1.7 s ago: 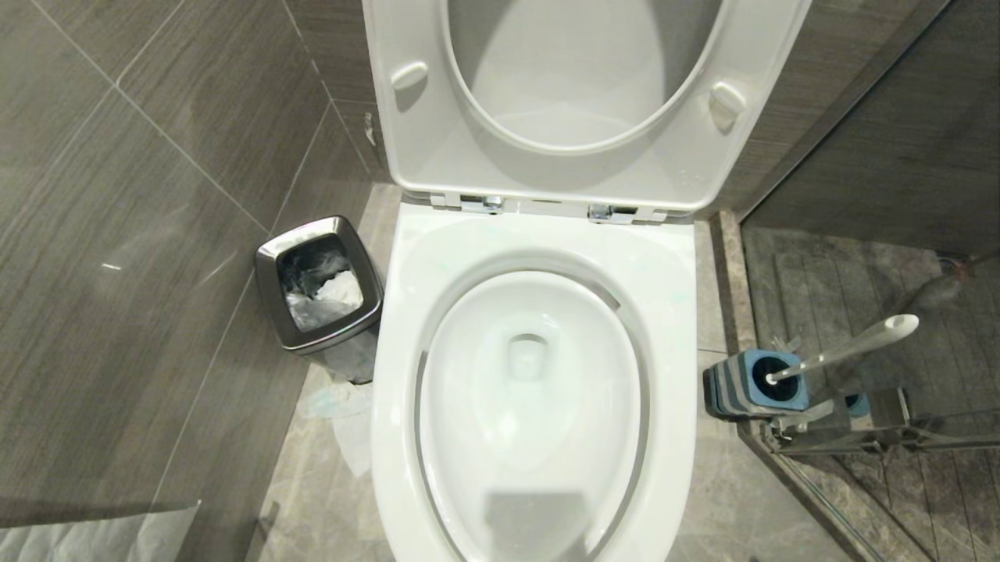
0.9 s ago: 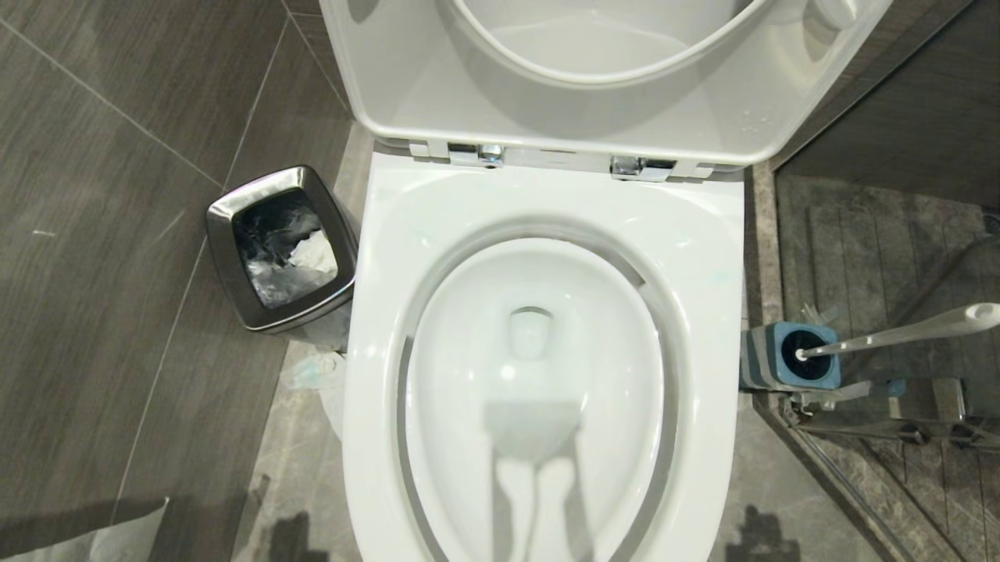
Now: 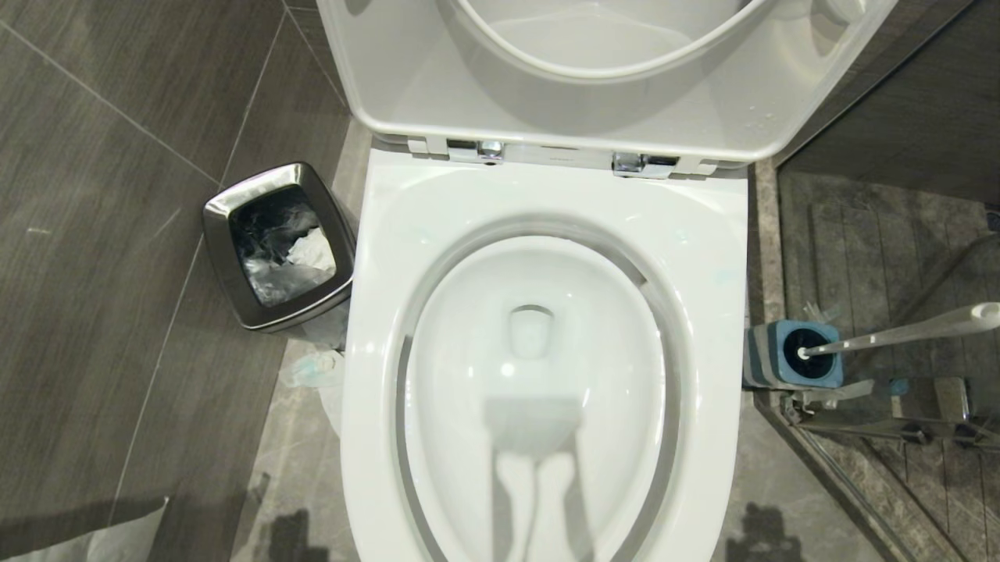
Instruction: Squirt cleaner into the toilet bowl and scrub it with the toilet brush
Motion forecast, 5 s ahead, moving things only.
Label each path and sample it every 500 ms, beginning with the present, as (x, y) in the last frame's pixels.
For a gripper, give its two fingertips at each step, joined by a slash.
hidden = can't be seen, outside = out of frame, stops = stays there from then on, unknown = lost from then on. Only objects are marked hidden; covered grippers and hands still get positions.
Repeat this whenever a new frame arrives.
robot's right gripper: outside outside (903, 406)/(905, 406) (808, 322)/(809, 322) (789, 341)/(790, 341) (778, 356)/(779, 356) (772, 354)/(773, 354) (769, 344)/(770, 344) (768, 342)/(769, 342) (757, 325)/(758, 325) (740, 314)/(741, 314)

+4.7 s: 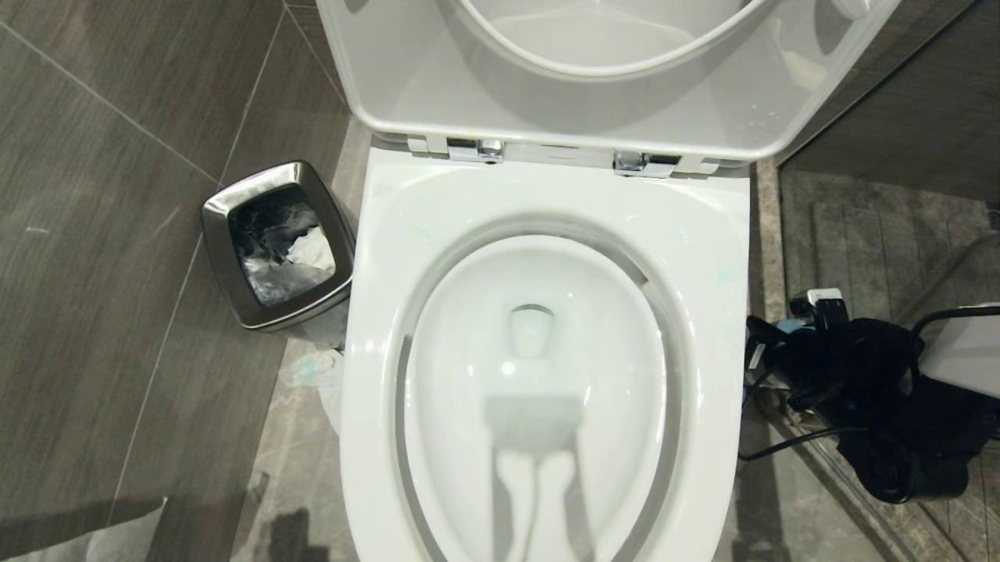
robot's right gripper: (750, 323)/(751, 323) (732, 306)/(733, 306) (729, 302)/(730, 302) (715, 300)/(751, 298) (701, 278)/(750, 275) (678, 269)/(728, 262) (664, 252)/(715, 244) (657, 245)/(709, 237) (654, 239)/(706, 230) stops

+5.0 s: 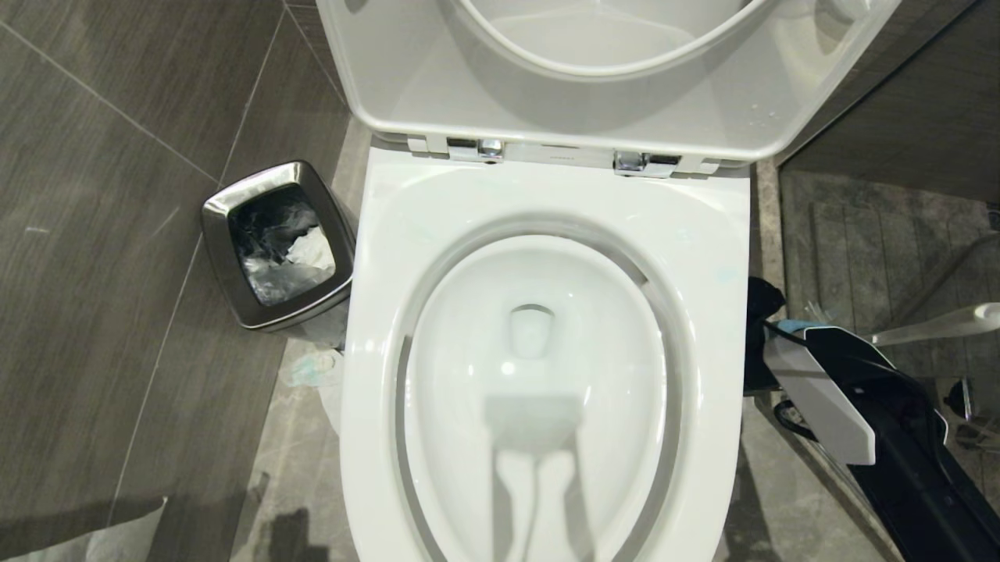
robot's right gripper: (647, 238)/(700, 227) (646, 241)/(698, 229) (646, 237)/(699, 225) (657, 234)/(689, 227) (662, 233)/(688, 227) (668, 237)/(695, 232) (666, 253)/(692, 247) (669, 267)/(695, 261) (669, 267)/(696, 261) (661, 270)/(703, 261) (660, 266)/(711, 257)

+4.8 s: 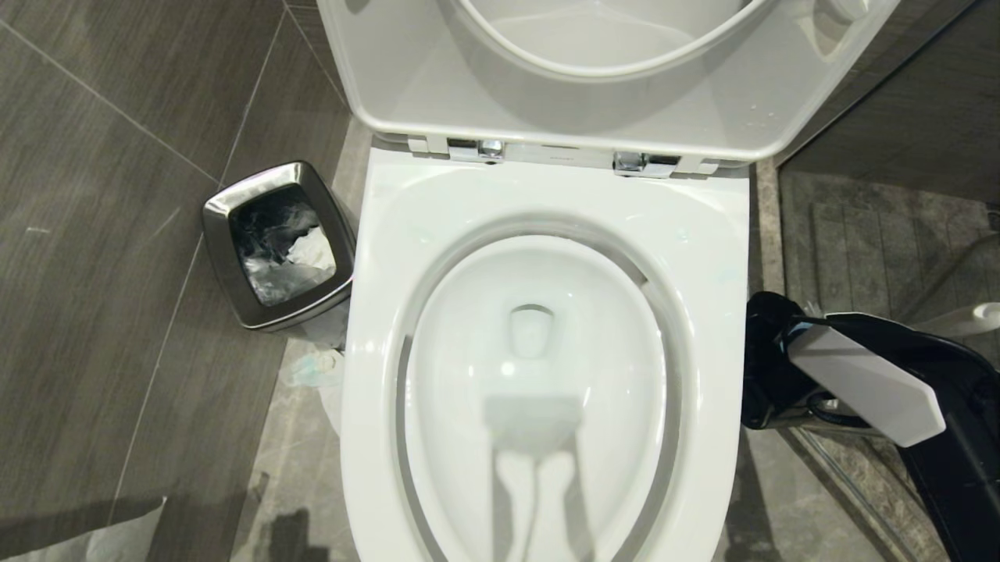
robot's right gripper: (662, 271)/(710, 262) (653, 249)/(707, 241) (650, 248)/(706, 241) (647, 261)/(702, 253) (649, 249)/(705, 241) (647, 252)/(702, 244) (649, 250)/(704, 242) stops

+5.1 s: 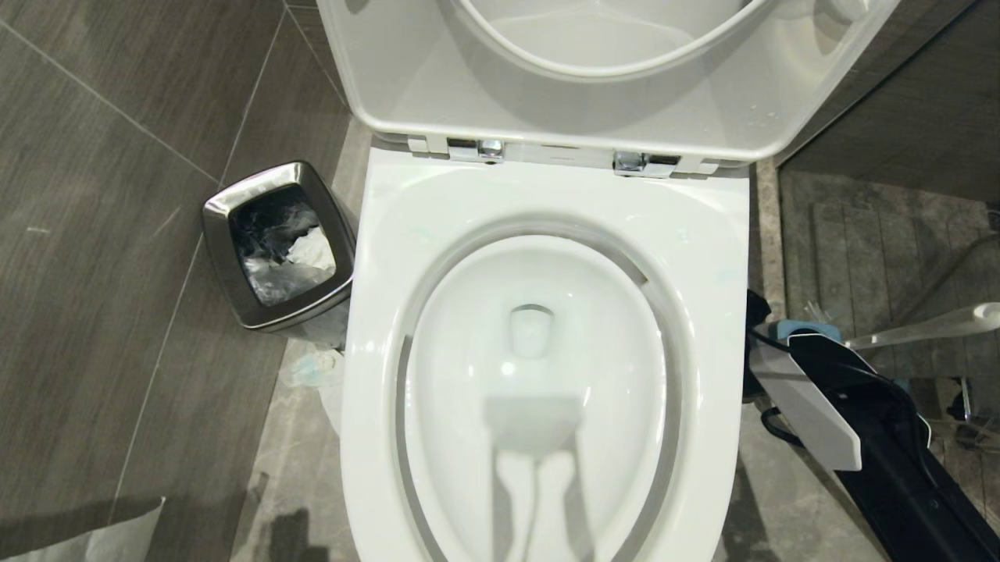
white toilet cleaner bottle with orange cap: hidden hidden hidden hidden (709, 243) (755, 192) (837, 139) (912, 157) (956, 194) (933, 243) (915, 266)
robot's right gripper: (648, 244)/(703, 236) (657, 243)/(693, 238) (664, 240)/(692, 236) (676, 227)/(705, 224) (689, 221)/(719, 218) (735, 179)/(771, 176) (800, 137)/(846, 133) (910, 124)/(969, 123) (963, 161)/outside (901, 241)/(969, 212) (870, 280)/(934, 238)

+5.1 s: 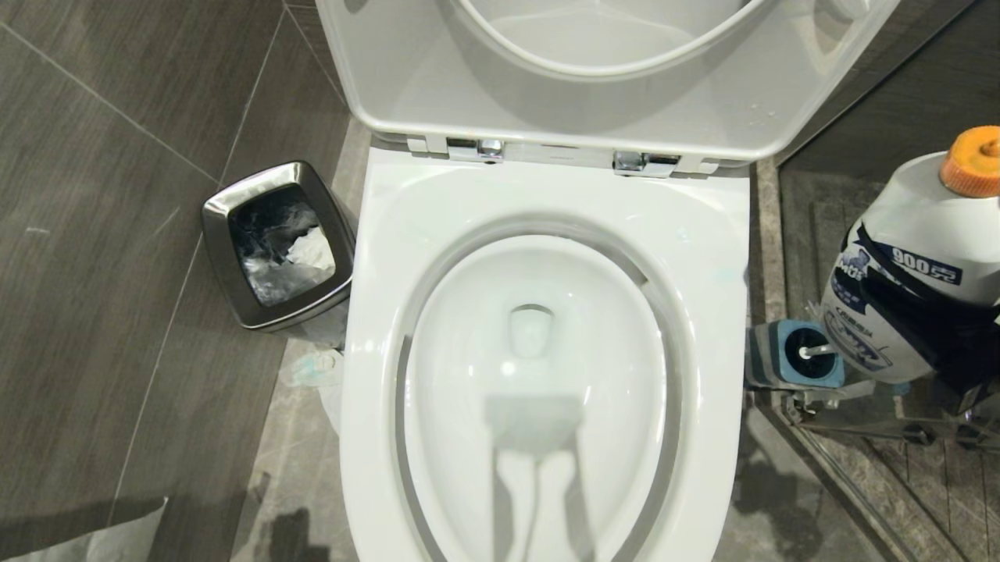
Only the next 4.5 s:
white toilet cleaner bottle with orange cap: (912, 269) (889, 265) (863, 248) (834, 253) (839, 242) (852, 227) (842, 234) (850, 209) (848, 162) (828, 147)
robot's right gripper: (867, 281)/(930, 238) (835, 282)/(892, 233) (822, 260)/(875, 208) (790, 265)/(835, 211) (798, 260)/(838, 200) (810, 243)/(845, 177) (800, 254)/(818, 193) (813, 235)/(824, 175) (817, 204)/(817, 146) (795, 175)/(799, 115)

